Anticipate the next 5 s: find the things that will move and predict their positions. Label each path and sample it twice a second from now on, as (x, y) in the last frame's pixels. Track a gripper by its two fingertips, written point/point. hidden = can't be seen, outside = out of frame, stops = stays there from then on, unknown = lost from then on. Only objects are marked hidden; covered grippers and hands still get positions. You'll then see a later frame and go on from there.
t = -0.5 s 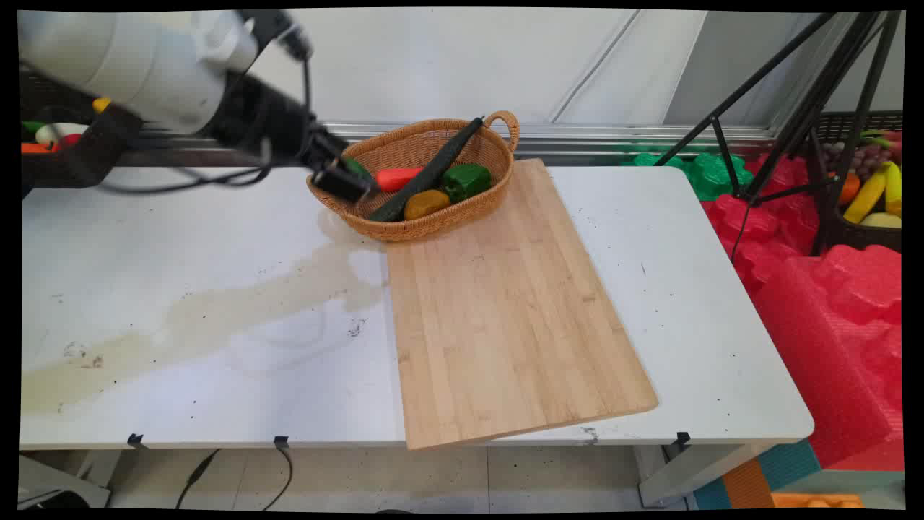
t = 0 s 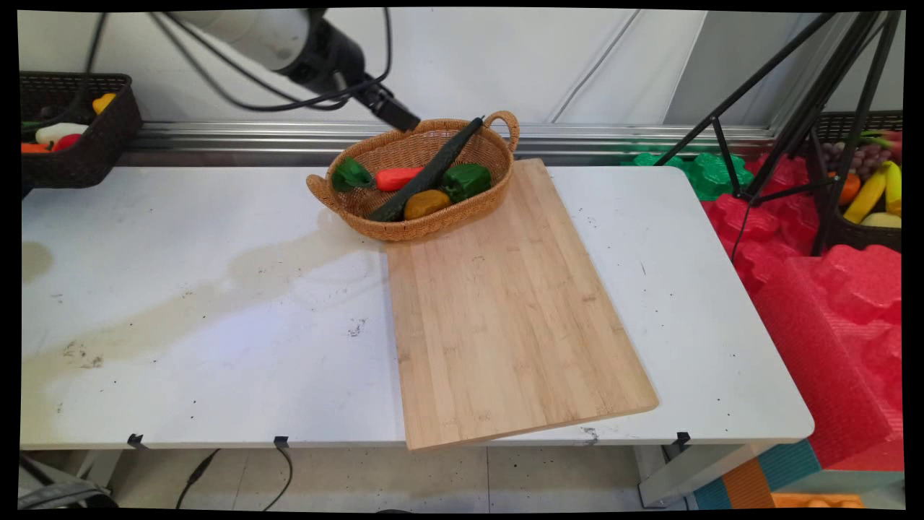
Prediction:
long dark green cucumber: (424, 176) (424, 176) (424, 176) (424, 176) (424, 175) (417, 166) (416, 123) (446, 134) (473, 188) (489, 247) (500, 306)
robot gripper: (409, 130)/(419, 121) (430, 133)/(440, 123) (452, 135)/(461, 126) (465, 146)/(474, 133) (464, 150)/(452, 137) (458, 134)/(447, 121) (471, 88)/(459, 74) (506, 91)/(490, 76) (535, 137)/(514, 124) (549, 194)/(524, 180) (556, 253)/(530, 239)

